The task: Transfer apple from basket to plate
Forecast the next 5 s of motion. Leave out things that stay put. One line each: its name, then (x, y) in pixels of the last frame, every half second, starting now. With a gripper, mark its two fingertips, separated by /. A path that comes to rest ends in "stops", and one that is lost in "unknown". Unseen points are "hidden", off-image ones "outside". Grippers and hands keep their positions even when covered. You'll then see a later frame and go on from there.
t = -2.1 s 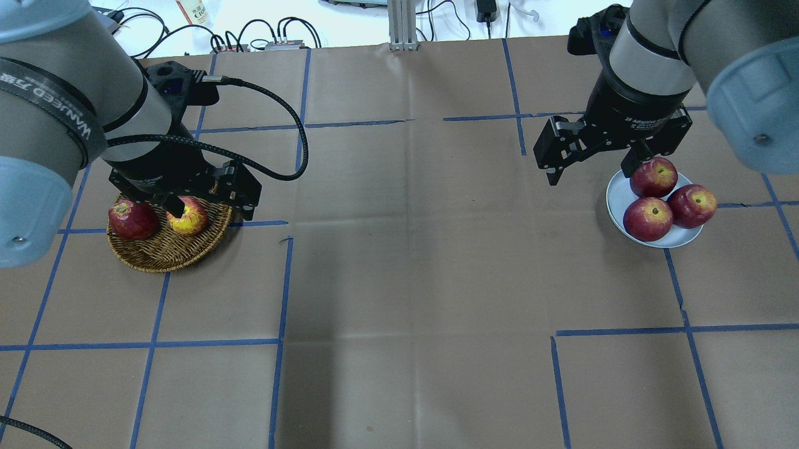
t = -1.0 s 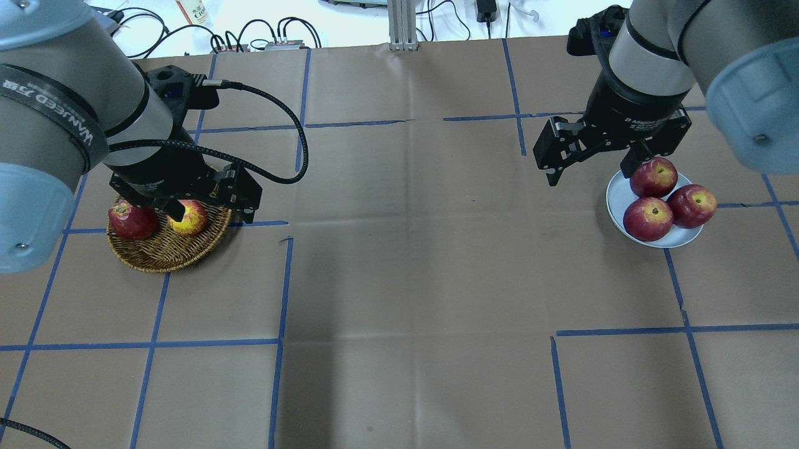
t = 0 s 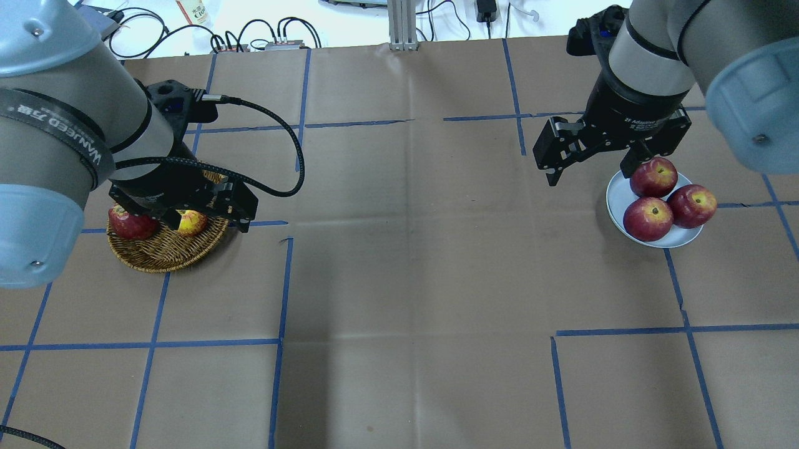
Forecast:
yellow-red apple: (186, 217) (186, 217) (186, 217) (186, 217) (186, 217) (185, 218) (183, 216) (188, 198) (233, 171) (336, 191) (397, 212)
robot's left gripper: (181, 222)/(244, 224) (145, 223)/(205, 226) (137, 208)/(188, 216) (149, 201)/(194, 210) (164, 207)/(205, 215) (170, 210)/(210, 218) (175, 211)/(207, 216) (170, 192)/(197, 196) (224, 166)/(255, 167) (331, 188)/(362, 187) (392, 211)/(421, 209)

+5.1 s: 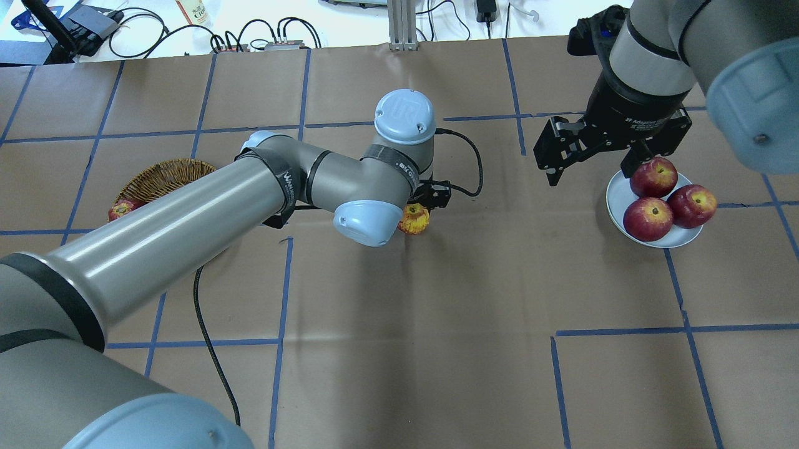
robot's left gripper: (396, 211)/(424, 209) (402, 212)/(427, 210) (394, 210)/(433, 206) (334, 177)/(384, 171) (213, 172)/(275, 169) (152, 188)/(221, 189) stops
robot's right gripper: (553, 179)/(622, 172) (553, 179)/(622, 172) (553, 179)/(621, 172) (553, 179)/(621, 172) (550, 175)/(618, 169) (526, 163)/(592, 163) (461, 167)/(521, 169) (409, 180)/(460, 184) (395, 197)/(441, 200) (400, 210)/(443, 212) (400, 212)/(440, 214)

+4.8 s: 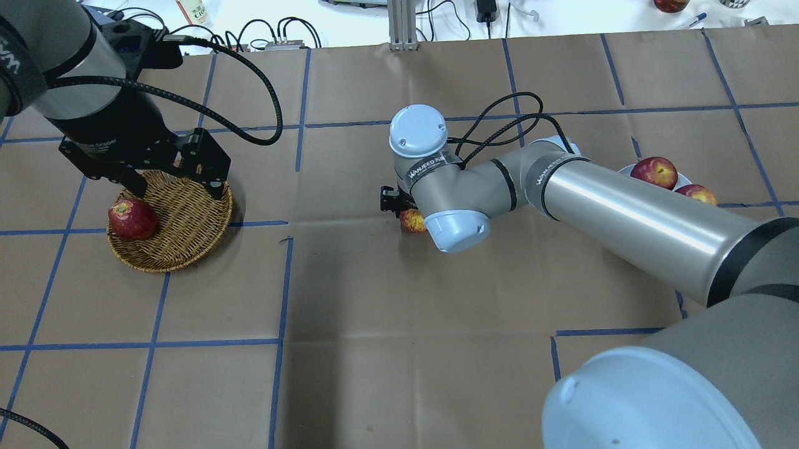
yellow-red apple: (417, 217) (414, 216) (412, 197) (502, 184) (596, 171) (689, 159) (691, 178) (688, 188) (685, 188) stops
robot's left gripper: (148, 191)/(218, 192) (148, 192)/(218, 193) (149, 195)/(219, 196) (154, 200)/(224, 202) (156, 201)/(225, 203) (156, 201)/(225, 203) (154, 200)/(223, 202) (153, 200)/(223, 201) (154, 201)/(223, 203) stops
robot's right gripper: (402, 211)/(443, 213) (400, 212)/(432, 214) (400, 197)/(428, 198) (445, 164)/(478, 164) (571, 152)/(605, 148) (661, 161)/(695, 156) (666, 179)/(696, 174) (666, 190)/(695, 186) (663, 187)/(709, 180) (678, 171)/(729, 162) (657, 155)/(719, 145)

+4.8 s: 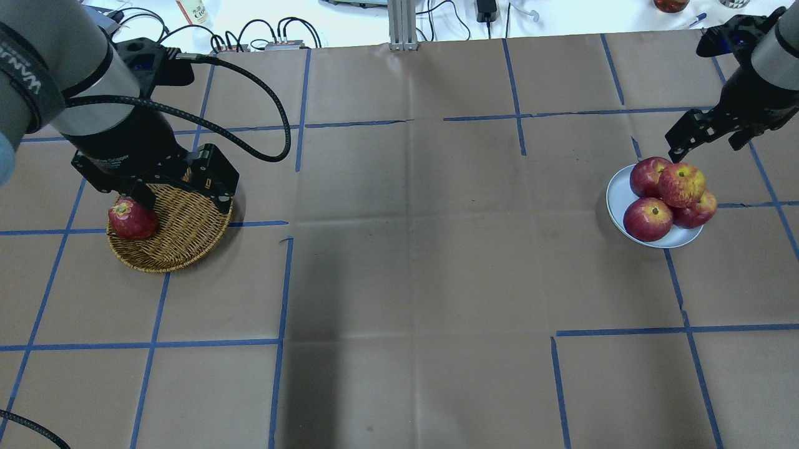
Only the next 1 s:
robot's right gripper: (674, 155)/(731, 144) (609, 167)/(677, 159) (570, 179)/(638, 170)

